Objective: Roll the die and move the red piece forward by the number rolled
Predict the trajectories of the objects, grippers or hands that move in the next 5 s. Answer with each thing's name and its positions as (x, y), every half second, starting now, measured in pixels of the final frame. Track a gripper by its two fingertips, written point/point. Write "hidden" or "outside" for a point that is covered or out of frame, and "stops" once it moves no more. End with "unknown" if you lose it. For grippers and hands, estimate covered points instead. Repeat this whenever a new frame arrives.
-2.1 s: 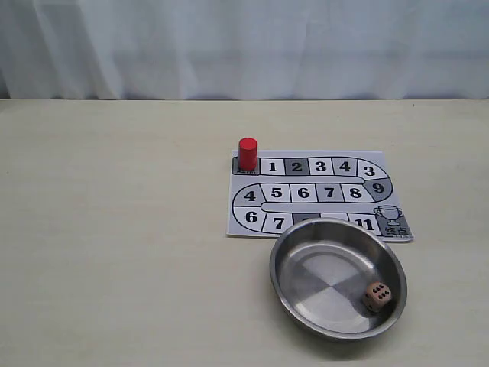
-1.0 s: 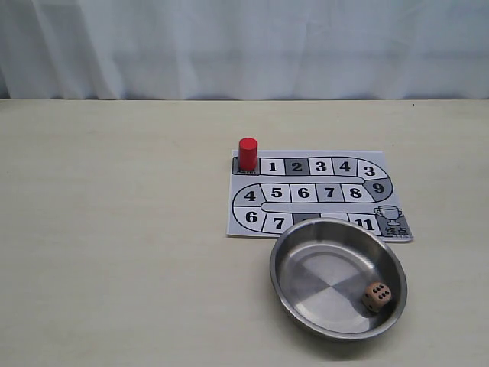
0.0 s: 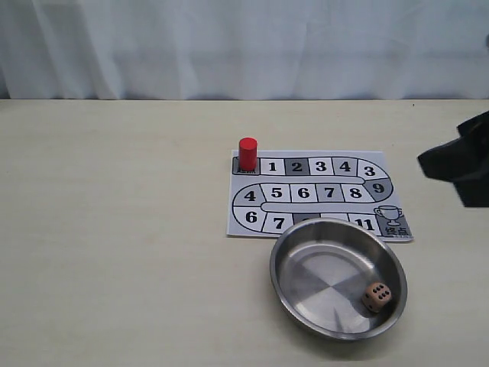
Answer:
wooden die: (377, 297) (377, 297) (377, 297) hidden hidden hidden hidden hidden (465, 190) (380, 187) (356, 190)
robot's right gripper: (425, 162)/(465, 134) (366, 226)/(395, 192) (368, 269)/(389, 233) (366, 311)/(383, 275) (353, 309)/(371, 274) (361, 305)/(380, 270) (365, 314)/(379, 288) (324, 246)/(340, 232) (439, 177)/(463, 173) (372, 166)/(414, 169) (392, 176)/(445, 171)

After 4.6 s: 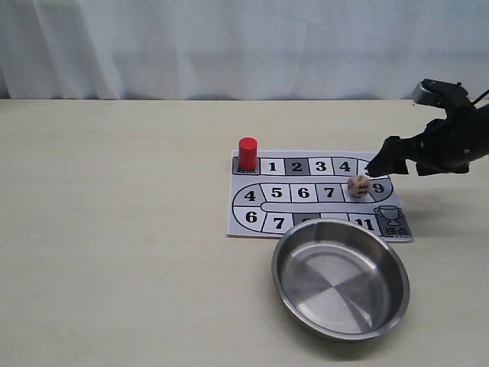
wooden die: (358, 186) (355, 192) (353, 197) stops
robot's right gripper: (372, 171)/(419, 171) (395, 178)/(449, 172) (405, 178)/(442, 176) (421, 184)/(424, 184) (394, 191)/(396, 190) (374, 209)/(376, 208) (369, 221)/(371, 220) (368, 218)/(370, 217) (368, 218)/(370, 218) (306, 151)/(333, 142) (240, 137)/(274, 129)

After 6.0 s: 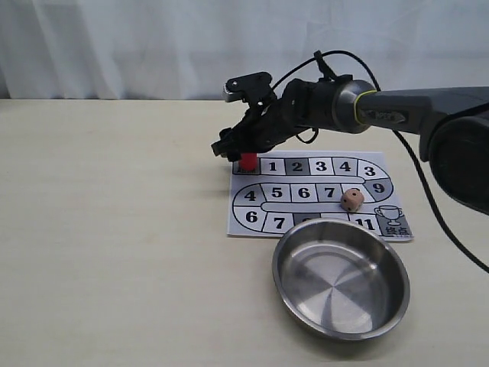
red cylindrical game piece: (248, 154) (246, 156) (246, 150) (256, 142) (268, 146) (268, 156) stops
robot's right gripper: (223, 151)/(255, 140) (225, 154)/(254, 143) (231, 153)/(249, 146) (247, 131)/(265, 125) (255, 153)/(273, 148) (250, 157)/(278, 150) (266, 125)/(286, 121) (387, 140)/(389, 139) (415, 144)/(418, 144) (467, 118)/(471, 118) outside

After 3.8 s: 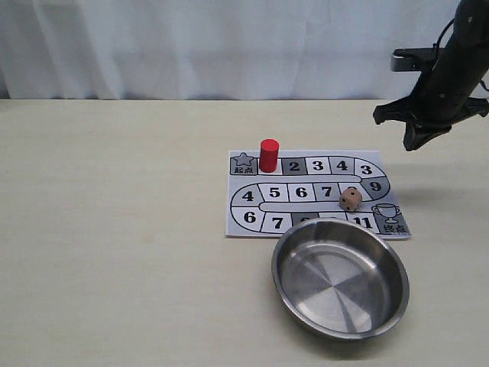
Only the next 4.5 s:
robot's right gripper: (408, 145)/(411, 145) (441, 131)/(444, 131) outside outside outside outside outside outside outside outside

